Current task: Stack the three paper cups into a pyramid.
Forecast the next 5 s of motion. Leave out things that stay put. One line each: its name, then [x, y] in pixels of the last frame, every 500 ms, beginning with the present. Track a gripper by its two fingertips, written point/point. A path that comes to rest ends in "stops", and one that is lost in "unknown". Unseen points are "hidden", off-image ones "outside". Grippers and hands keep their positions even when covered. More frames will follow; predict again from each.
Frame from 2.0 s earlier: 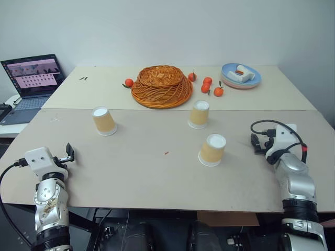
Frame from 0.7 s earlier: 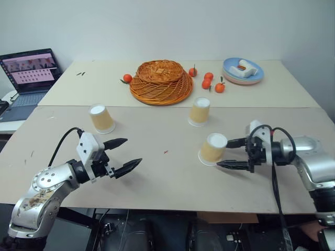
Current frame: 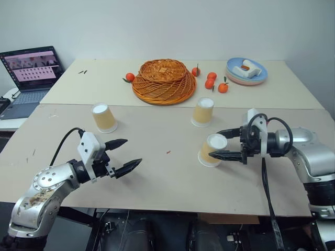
tan paper cup: [213, 150] [209, 145] [160, 136] [154, 141] [157, 143] [155, 142] [152, 143] stops
tan paper cup: [203, 112] [203, 112] hidden [199, 111] [203, 111] [199, 111] [193, 107] [190, 107] [188, 107] [186, 107] [187, 103]
tan paper cup: [105, 118] [105, 118] [104, 118] [101, 119] [104, 118] [103, 118] [99, 119] stops
left gripper: [128, 140]/[142, 159] [127, 140]/[142, 158] [130, 140]/[144, 159] [130, 138]/[145, 156] [130, 138]/[145, 156] [129, 136]/[145, 153] [129, 134]/[145, 152] [127, 133]/[143, 151] [127, 133]/[143, 150] [124, 132]/[141, 149] [124, 132]/[141, 149]
right gripper: [208, 154]/[216, 133] [206, 146]/[213, 129] [155, 136]/[160, 119] [153, 138]/[159, 122] [184, 124]/[190, 106] [201, 111]/[215, 98] [200, 105]/[216, 94] [188, 109]/[204, 98] [180, 99]/[195, 91] [176, 100]/[192, 92] [181, 95]/[195, 86]

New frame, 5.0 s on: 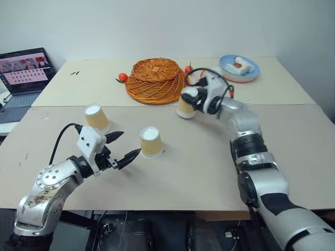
tan paper cup: [187, 103] [186, 135] [177, 141] [176, 142] [176, 142] [179, 142] [180, 142] [180, 142] [181, 142] [179, 142] [177, 142]
tan paper cup: [98, 119] [98, 119] [102, 118] [101, 118] [101, 118] [104, 117] [105, 117] [110, 113] [119, 105] [137, 90] [163, 102]
left gripper: [124, 132]/[141, 149] [126, 130]/[144, 147] [125, 131]/[143, 147] [113, 130]/[132, 143] [81, 126]/[106, 133] [82, 118]/[105, 123] [91, 107]/[112, 112] [101, 100]/[121, 105] [111, 92]/[130, 98] [132, 73]/[148, 83] [163, 85]/[174, 98]
right gripper: [181, 95]/[195, 86] [181, 133]/[187, 117] [171, 141]/[177, 123] [174, 129]/[181, 110] [185, 99]/[193, 75] [184, 101]/[193, 77] [185, 104]/[194, 81] [188, 111]/[197, 90] [194, 122]/[203, 103] [200, 131]/[210, 114] [204, 132]/[216, 116]

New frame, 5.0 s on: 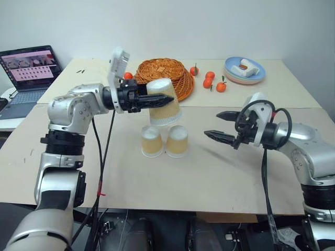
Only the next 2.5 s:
tan paper cup: [163, 102] [162, 116] [165, 118] stops
left gripper: [163, 85]/[174, 98] [164, 100]/[173, 116] [167, 103]/[176, 119] [147, 102]/[158, 114] [111, 101]/[126, 105] [75, 100]/[94, 96]
right gripper: [204, 132]/[216, 116] [204, 131]/[217, 114] [204, 130]/[217, 113] [207, 128]/[221, 112] [212, 125]/[227, 111] [217, 121]/[234, 109]

